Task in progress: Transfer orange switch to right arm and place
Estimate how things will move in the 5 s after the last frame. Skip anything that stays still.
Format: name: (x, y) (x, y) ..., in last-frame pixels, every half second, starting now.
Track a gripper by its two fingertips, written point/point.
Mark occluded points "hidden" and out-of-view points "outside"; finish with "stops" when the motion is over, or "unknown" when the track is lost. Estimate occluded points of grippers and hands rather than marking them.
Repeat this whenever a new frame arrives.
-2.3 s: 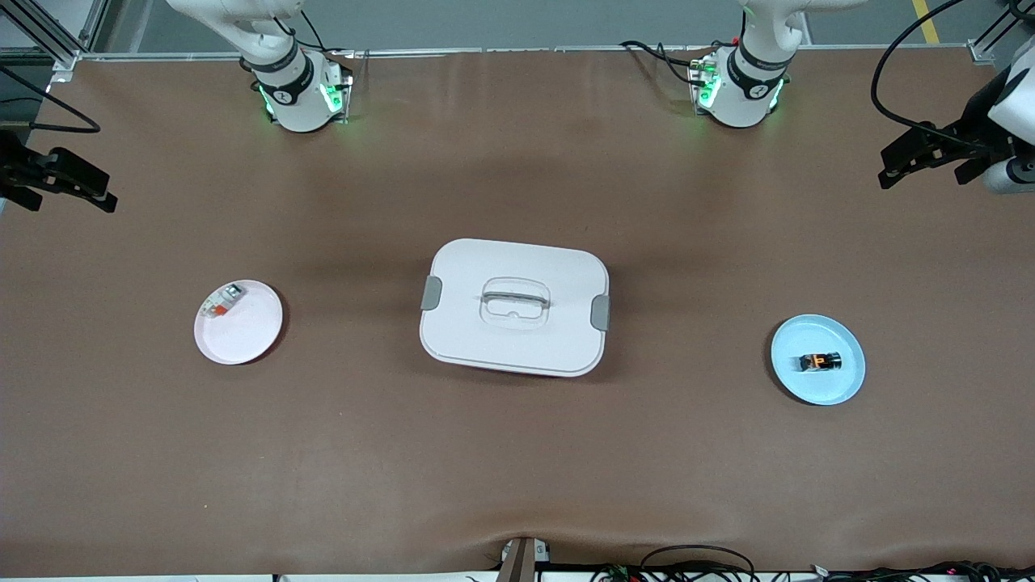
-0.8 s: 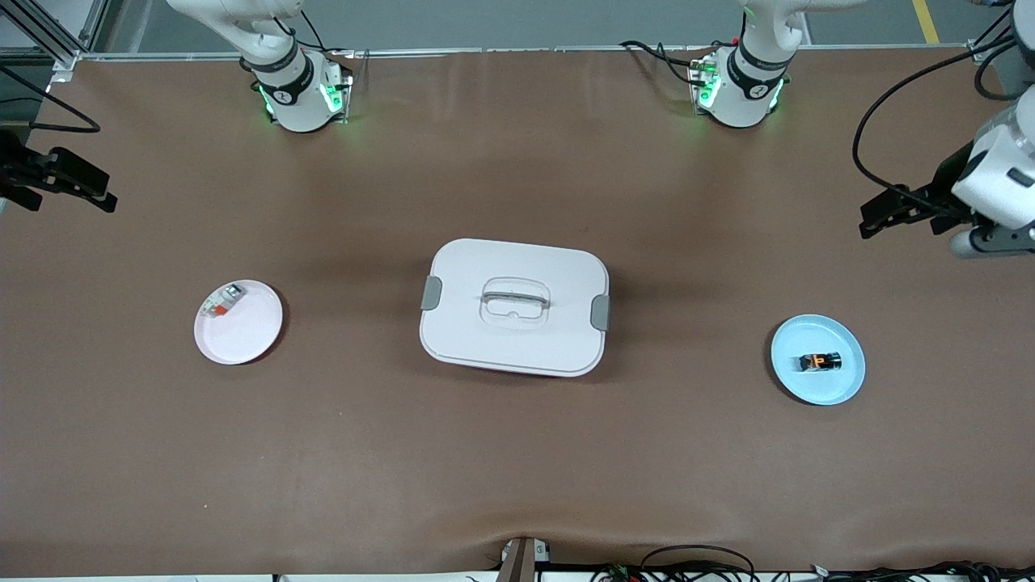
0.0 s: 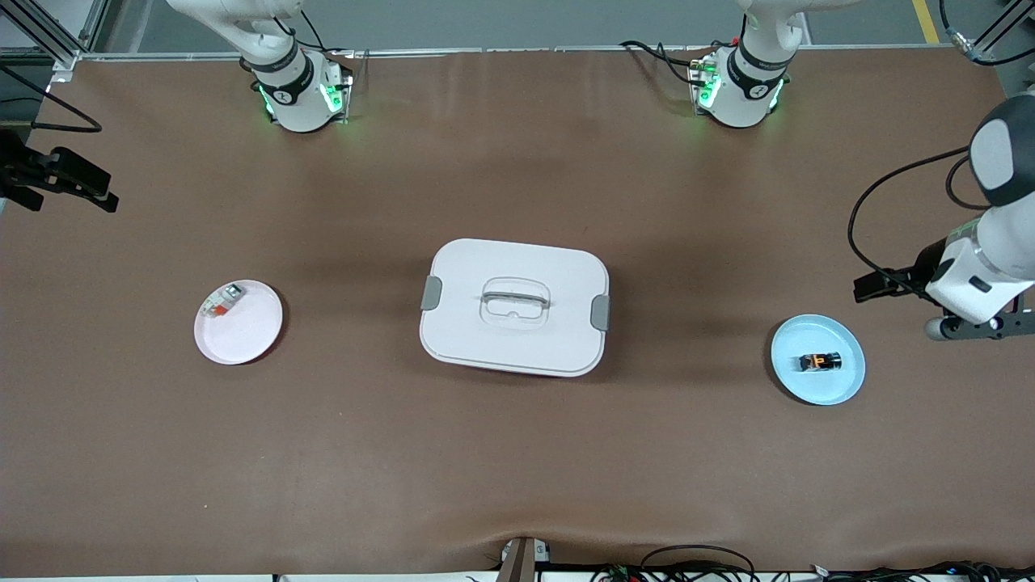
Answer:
orange and black switch: (821, 362) (821, 362) (821, 362) (821, 362) (821, 362) (821, 362) (823, 356) (825, 342) (828, 328) (782, 307) (695, 281)
robot's left gripper: (859, 298)/(916, 294) (831, 332)/(882, 328) (808, 353)/(856, 353) (806, 359)/(853, 359) (803, 361)/(849, 361) (800, 361)/(845, 360) (804, 362)/(838, 362) (832, 364)/(870, 363) (827, 344)/(868, 344) (786, 321)/(828, 318) (696, 292)/(734, 281)
robot's right gripper: (44, 204)/(114, 206) (45, 204)/(114, 206) (45, 204)/(115, 205) (54, 205)/(124, 205) (78, 205)/(148, 202) (110, 218)/(177, 213) (134, 234)/(197, 229) (170, 239)/(228, 238) (232, 223)/(282, 224) (301, 195)/(340, 192) (353, 180)/(387, 171)

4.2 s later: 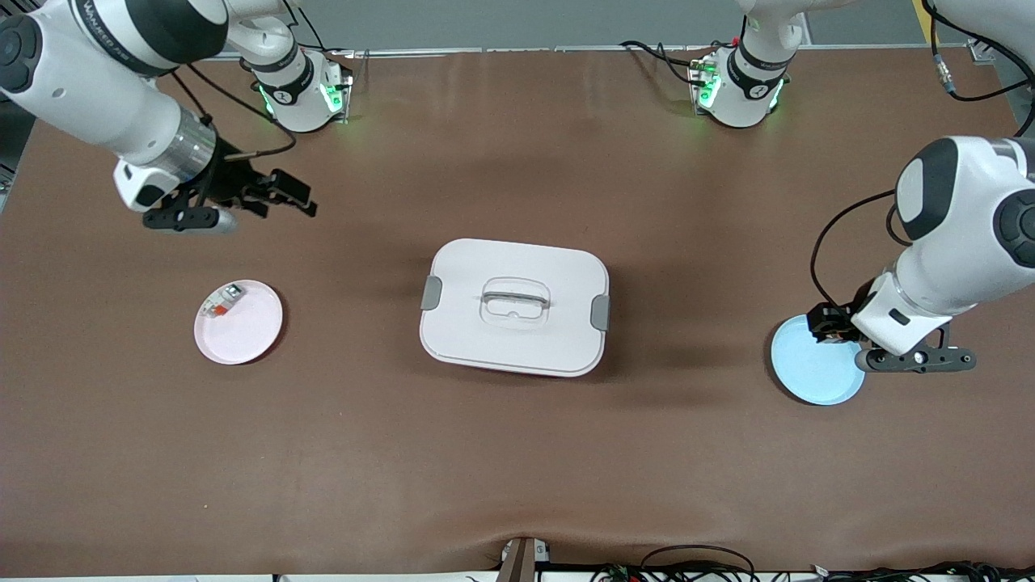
orange and black switch: (830, 322) (742, 295) (654, 269) (593, 252) (553, 242) (513, 232) (494, 227) (493, 225) (493, 225) (493, 225) (464, 225)
robot's left gripper: (817, 332)/(861, 331) (747, 309)/(788, 303) (653, 277)/(689, 263) (556, 259)/(586, 236) (504, 247)/(529, 218) (490, 236)/(515, 206) stops
robot's right gripper: (267, 213)/(312, 211) (323, 189)/(360, 183) (378, 174)/(410, 163) (434, 163)/(463, 155) (463, 182)/(488, 180) (476, 203)/(501, 205) (483, 214)/(509, 218) (484, 216)/(511, 221) (496, 223)/(513, 226) stops

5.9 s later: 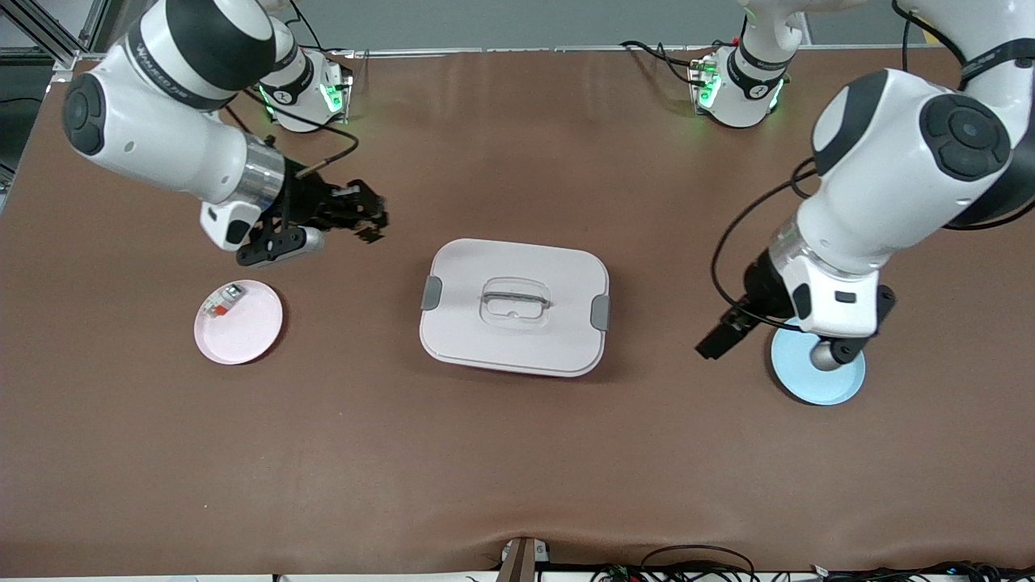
orange and black switch: (370, 226) (280, 252) hidden hidden hidden hidden (256, 312) stops
robot's left gripper: (703, 351)/(739, 313) (796, 347)/(845, 319) (906, 272)/(977, 260) (930, 224)/(1005, 218) (910, 198)/(981, 194) (905, 198)/(977, 194) (902, 198)/(973, 195) (894, 203)/(964, 200) (894, 208)/(965, 205) stops
robot's right gripper: (366, 226)/(386, 219) (261, 258)/(281, 240) (211, 294)/(227, 275) (200, 310)/(212, 292) (237, 310)/(245, 292) (252, 315)/(259, 297) (255, 322)/(261, 305) (247, 327)/(257, 302) (206, 324)/(235, 289) (203, 315)/(249, 300) (198, 317)/(245, 316)

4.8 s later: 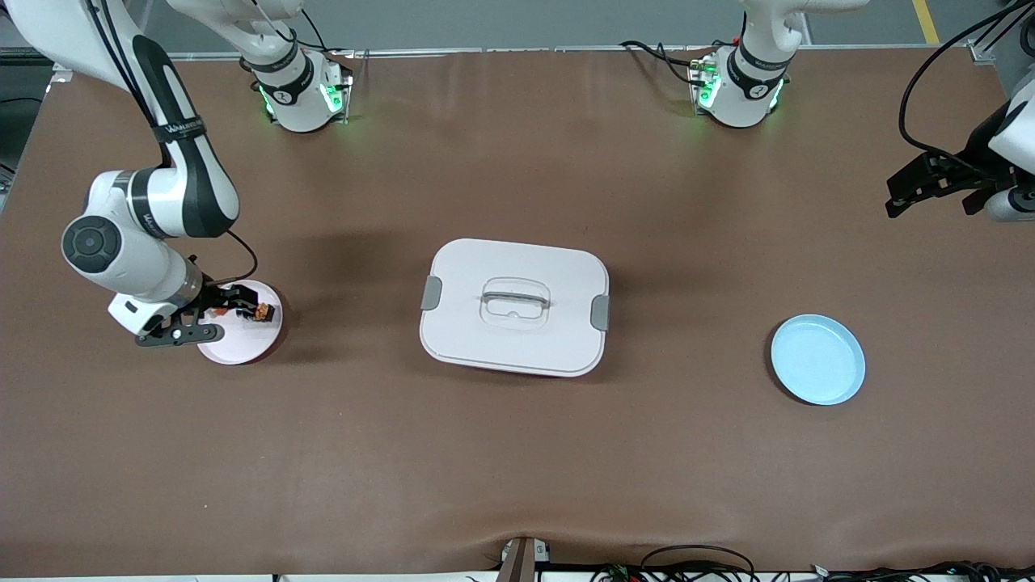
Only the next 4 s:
robot's left gripper: (892, 212)/(963, 209) (878, 212)/(949, 211) (857, 211)/(926, 209) (867, 212)/(937, 208) (874, 210)/(943, 206) stops
robot's right gripper: (202, 314)/(249, 309) (177, 326)/(226, 327) (114, 305)/(174, 305) (66, 274)/(134, 275) (36, 237)/(109, 239) (45, 230)/(116, 231) (39, 230)/(109, 232) (30, 229)/(100, 232) (30, 229)/(100, 232)

